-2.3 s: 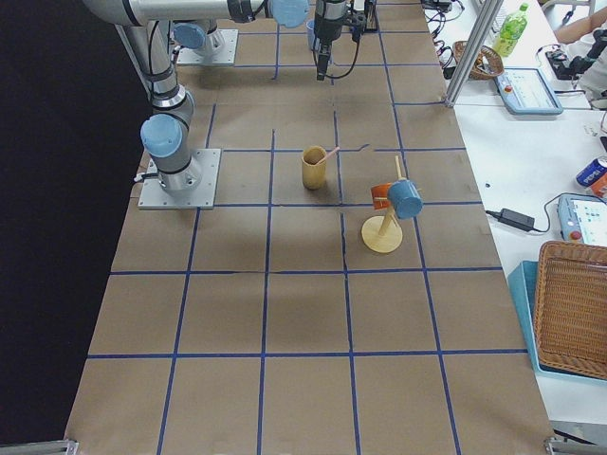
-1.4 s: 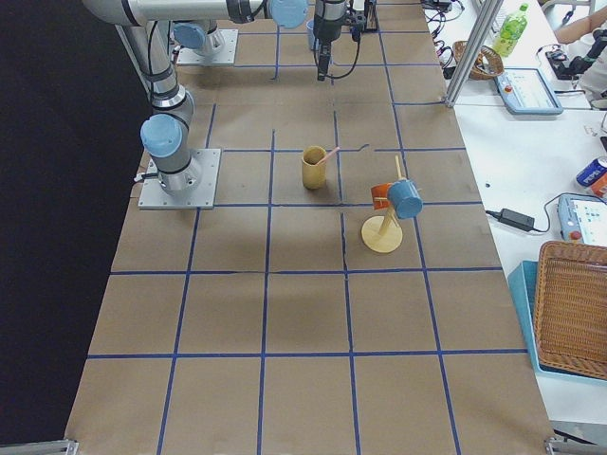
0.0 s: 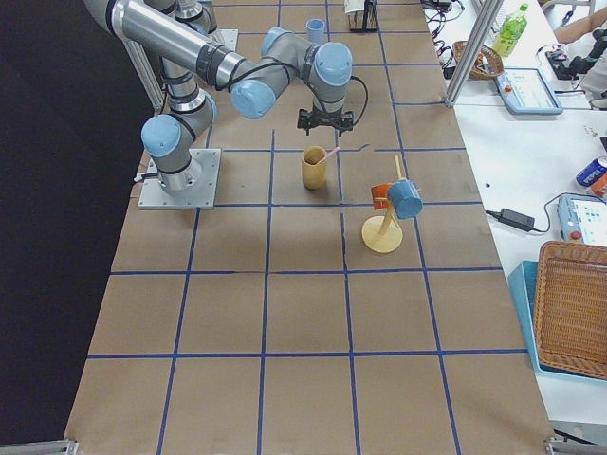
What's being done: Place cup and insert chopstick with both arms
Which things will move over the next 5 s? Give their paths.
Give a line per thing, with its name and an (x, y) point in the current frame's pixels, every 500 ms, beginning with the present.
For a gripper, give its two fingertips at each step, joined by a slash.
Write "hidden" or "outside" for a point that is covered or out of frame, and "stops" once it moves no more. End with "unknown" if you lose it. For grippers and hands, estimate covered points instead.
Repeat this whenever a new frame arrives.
pink chopstick: (323, 159) (323, 159) (323, 159) (323, 159) (323, 159) (323, 159) (323, 159) (322, 159) (322, 155) (321, 151) (323, 143)
robot's left gripper: outside outside (313, 5)/(313, 16) (313, 16)/(314, 27) (315, 24)/(315, 35) (315, 31)/(315, 36) (317, 31)/(317, 32) (324, 41)/(324, 42) (331, 72)/(332, 72) (338, 87)/(338, 88) (336, 81)/(339, 92)
robot's right gripper: (309, 132)/(339, 134) (312, 146)/(339, 136) (315, 162)/(340, 151) (321, 159)/(344, 148) (330, 153)/(352, 142) (328, 154)/(348, 143) (328, 157)/(341, 150) (331, 157)/(335, 155) (332, 156)/(335, 154) (329, 152)/(332, 151) (330, 137)/(332, 136)

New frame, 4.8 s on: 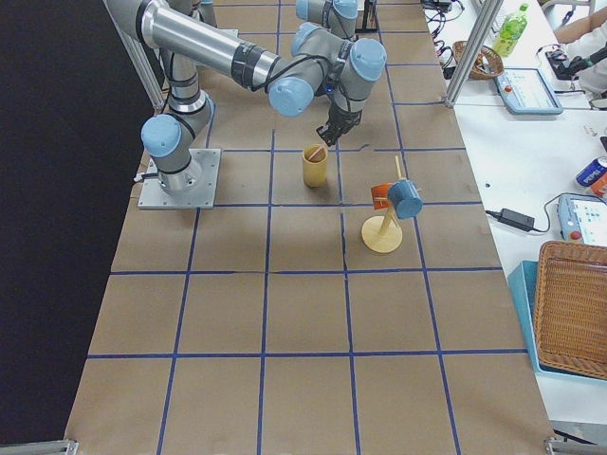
pink chopstick: (321, 149) (328, 132) (337, 113) (348, 86) (353, 57) (349, 49) (342, 47) (338, 48) (337, 54) (338, 58) (339, 62)
robot's left gripper: (336, 86)/(337, 93) (341, 61)/(345, 75) (335, 14)/(339, 28) outside/(321, 4) outside/(314, 1) stops
robot's right gripper: (329, 143)/(331, 142) (334, 128)/(336, 126) (347, 104)/(350, 103) (353, 77)/(356, 76) (355, 45)/(358, 45) (351, 35)/(354, 35) (342, 33)/(345, 33) (337, 31)/(340, 31) (335, 36)/(338, 37) (336, 40)/(339, 40) (339, 43)/(341, 44)

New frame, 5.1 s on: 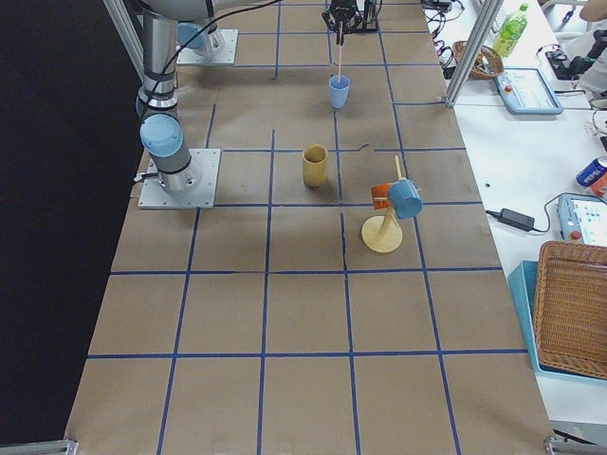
pink chopstick: (340, 63) (336, 76) (333, 85) stops
robot's right gripper: (338, 44)/(341, 44) (333, 43)/(346, 45) (328, 38)/(353, 42) (341, 30)/(366, 38) (347, 43)/(366, 59) (339, 65)/(342, 84) (328, 56)/(326, 76) stops

